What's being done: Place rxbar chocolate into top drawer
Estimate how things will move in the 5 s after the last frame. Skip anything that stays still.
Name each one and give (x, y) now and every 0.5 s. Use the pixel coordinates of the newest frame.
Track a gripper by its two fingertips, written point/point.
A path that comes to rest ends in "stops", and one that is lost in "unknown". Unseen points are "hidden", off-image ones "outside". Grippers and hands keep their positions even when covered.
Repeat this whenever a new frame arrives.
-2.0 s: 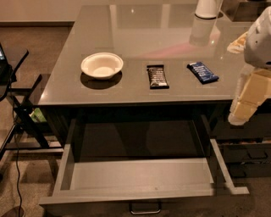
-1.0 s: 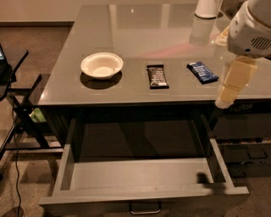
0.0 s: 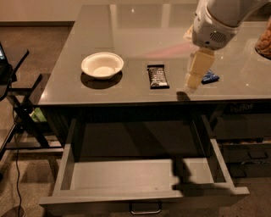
robot gripper: (190, 89)/(185, 37) (182, 86)/(178, 36) (173, 82)/(171, 35) (167, 80)/(165, 36) (165, 81)/(164, 39) (163, 82)/(163, 41) (162, 83)/(162, 45) (160, 88)/(160, 51) (160, 92)/(160, 57) (160, 94)/(159, 60) (159, 92)/(158, 62)

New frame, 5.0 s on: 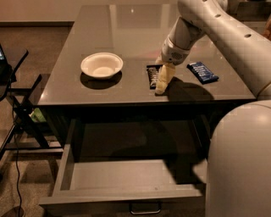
black chocolate rxbar: (158, 77) (157, 77) (157, 78) (157, 78) (157, 78) (158, 80) (160, 83) (161, 99) (162, 104) (147, 117) (126, 121)
robot gripper: (159, 92)/(158, 62) (158, 90)/(157, 64) (158, 89)/(156, 67) (158, 87)/(157, 67) (158, 86)/(157, 68) (158, 87)/(158, 70) (161, 92)/(160, 72) (162, 109)/(162, 86) (163, 115)/(163, 91) (147, 126)/(149, 104) (124, 130)/(128, 109)

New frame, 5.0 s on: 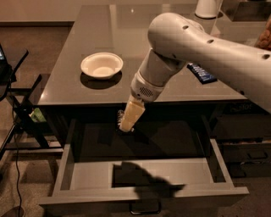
black chocolate rxbar: (126, 121) (125, 126) (124, 140) (137, 154) (151, 169) (147, 169) (139, 167) (139, 165) (139, 163) (137, 159) (132, 153)
robot gripper: (124, 130)/(128, 109) (123, 135)/(127, 114) (121, 150)/(126, 128) (135, 166)/(140, 141) (150, 181)/(154, 154) (145, 180)/(150, 154) (137, 177)/(142, 154) (136, 174)/(142, 152) (136, 171)/(142, 151) (134, 167)/(140, 148) (129, 161)/(135, 143)

